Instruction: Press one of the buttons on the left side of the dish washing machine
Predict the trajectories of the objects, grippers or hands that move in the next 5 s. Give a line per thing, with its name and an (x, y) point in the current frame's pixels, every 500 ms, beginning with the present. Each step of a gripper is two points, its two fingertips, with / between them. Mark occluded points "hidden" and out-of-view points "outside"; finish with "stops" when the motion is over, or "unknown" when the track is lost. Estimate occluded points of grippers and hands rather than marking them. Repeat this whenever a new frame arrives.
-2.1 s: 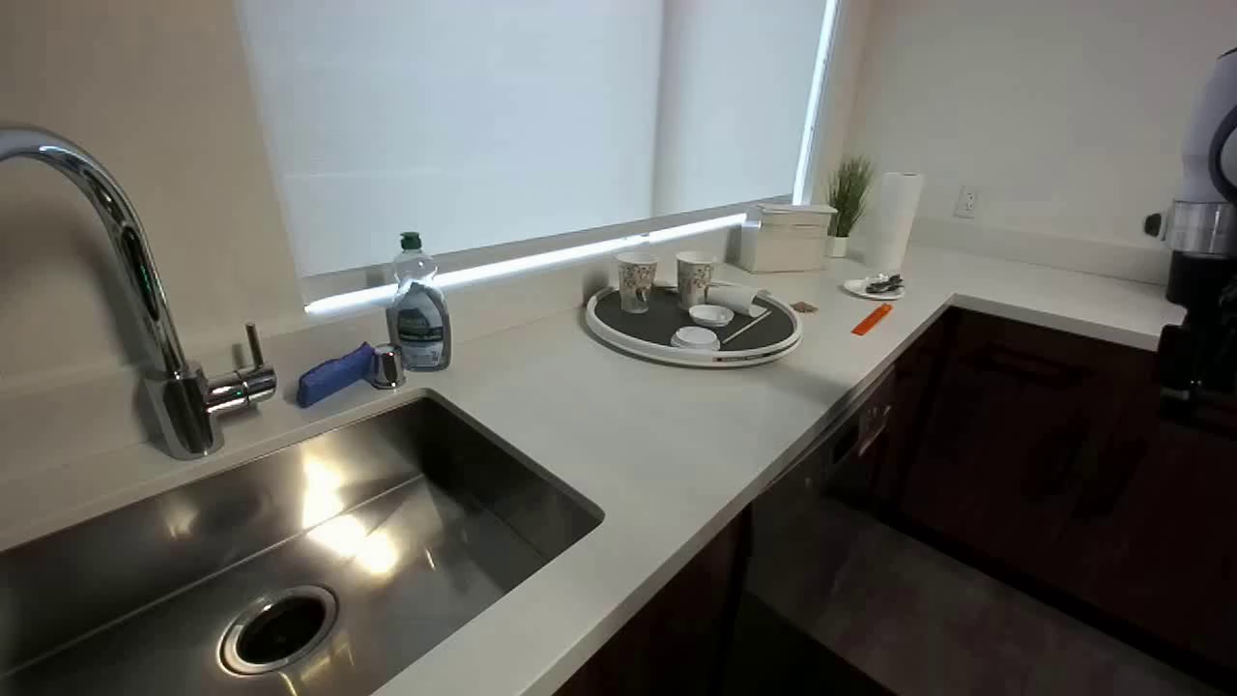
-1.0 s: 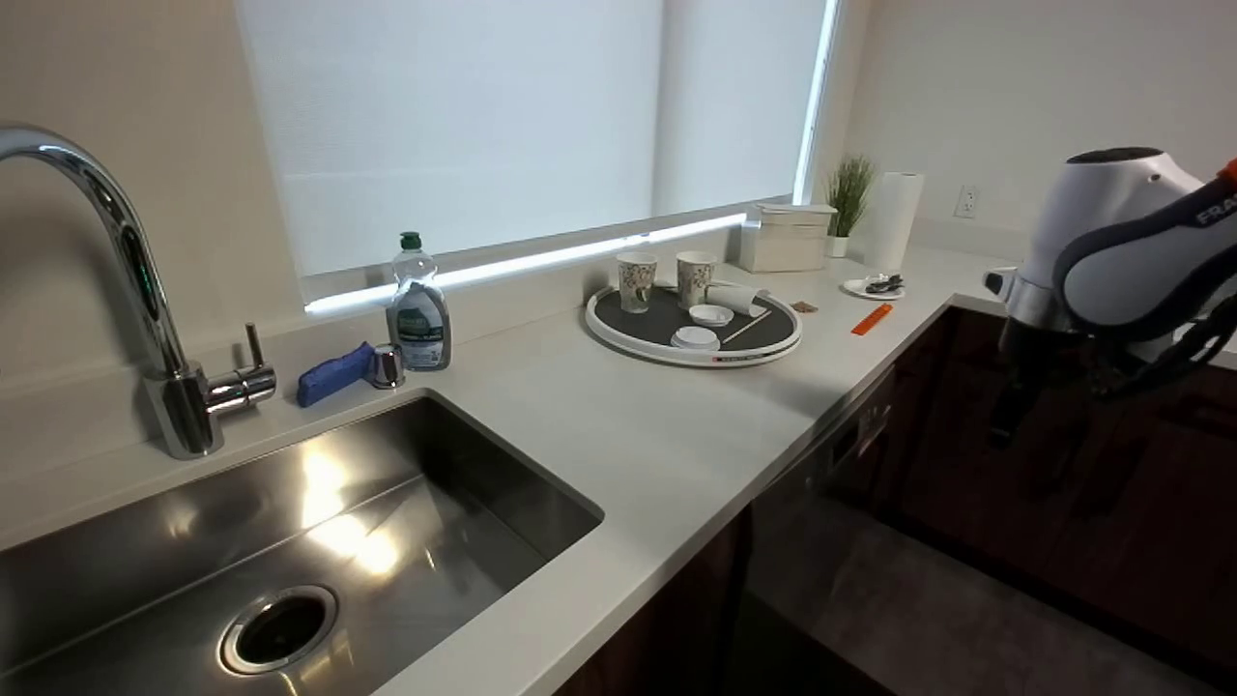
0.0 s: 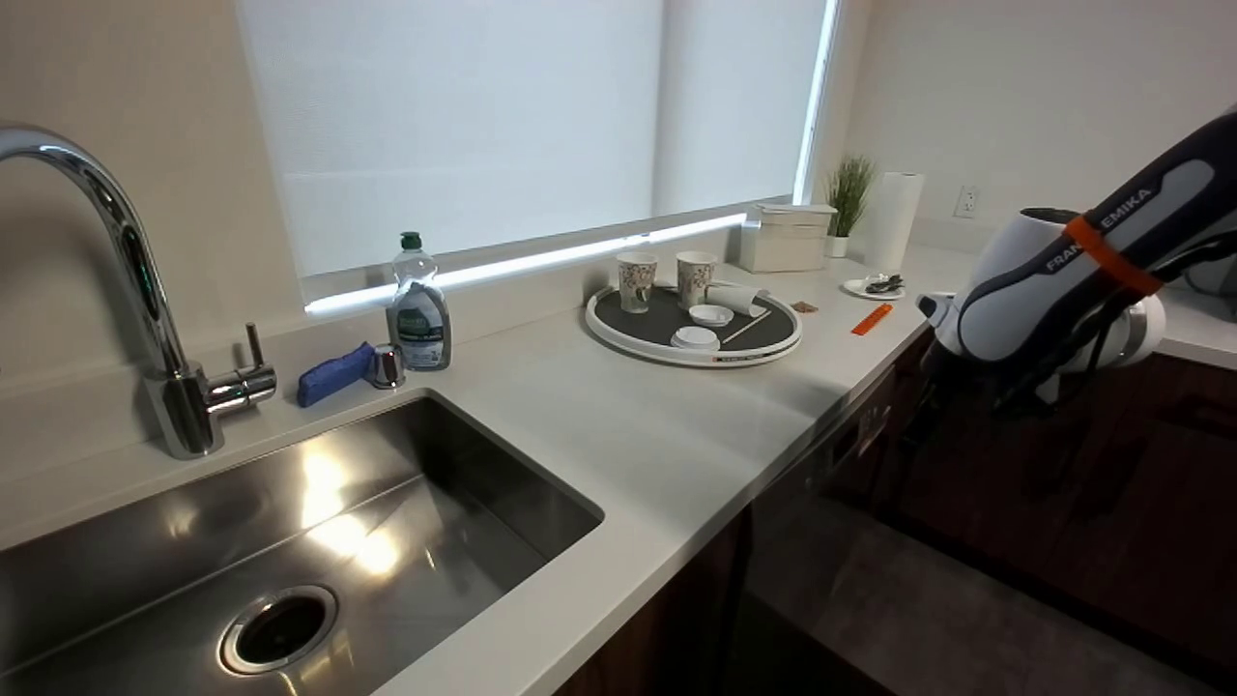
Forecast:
gripper: (915, 416)/(902, 449) (903, 424)/(883, 455) (875, 436)/(860, 461) (858, 458)/(854, 464) (848, 454)/(848, 454) (839, 456)/(839, 457) stops

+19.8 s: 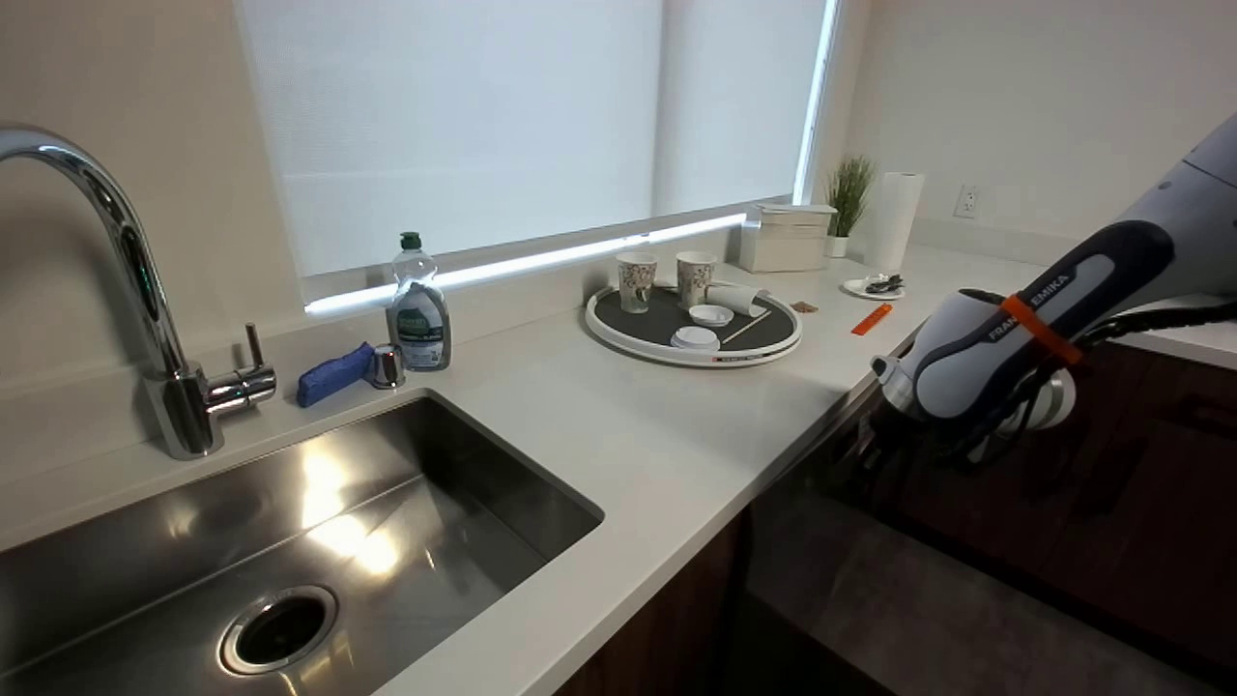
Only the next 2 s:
gripper: (850, 489)/(850, 490) (868, 485)/(867, 486) (881, 464)/(874, 483) (908, 446)/(897, 478) (926, 440)/(911, 471)

